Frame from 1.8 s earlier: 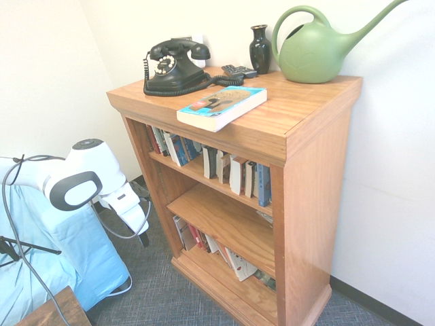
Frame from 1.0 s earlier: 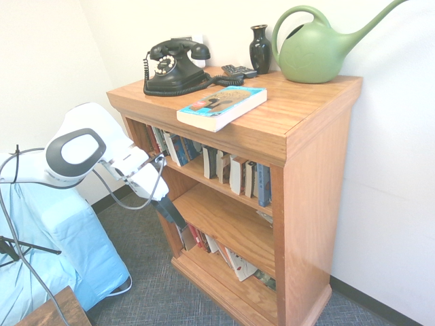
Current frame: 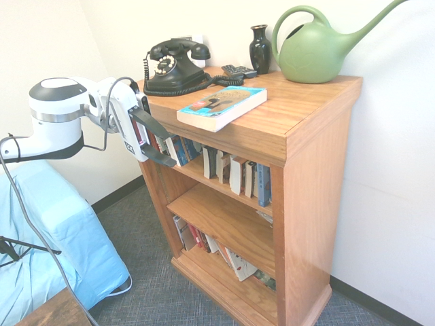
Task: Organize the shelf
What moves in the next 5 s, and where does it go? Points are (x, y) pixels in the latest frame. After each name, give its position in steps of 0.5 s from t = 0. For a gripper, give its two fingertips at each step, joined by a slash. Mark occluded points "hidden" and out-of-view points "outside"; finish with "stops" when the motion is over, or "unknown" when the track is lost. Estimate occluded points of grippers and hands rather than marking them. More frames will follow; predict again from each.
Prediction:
turquoise and gold paperback book: (222, 107) (222, 107) (222, 107) (222, 107) (222, 107) (222, 107) (222, 106) (223, 105) (217, 96) (200, 88) (168, 102)
gripper: (164, 136)/(171, 162) (160, 124)/(169, 154) (170, 118)/(178, 148) (180, 106)/(188, 137) (193, 105)/(199, 135) (199, 102)/(204, 132) (203, 106)/(206, 130) (205, 113)/(206, 124) (204, 111)/(204, 116) (186, 110)/(187, 114) (152, 133)/(153, 135)

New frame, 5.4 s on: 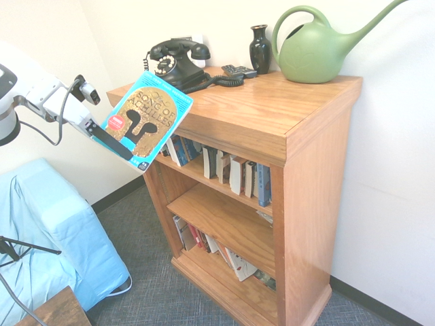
turquoise and gold paperback book: (142, 122) (133, 147) (134, 159) (144, 160) (155, 160) (162, 164) (170, 168) (173, 165) (176, 159) (180, 155) (182, 152)
gripper: (129, 154)/(129, 154) (120, 178)/(120, 178) (122, 189)/(121, 188) (136, 188)/(135, 187) (145, 188)/(143, 188) (157, 197)/(154, 196) (162, 197)/(160, 196) (162, 186)/(159, 185) (165, 183)/(163, 182) (171, 177)/(169, 176) (174, 171)/(171, 170)

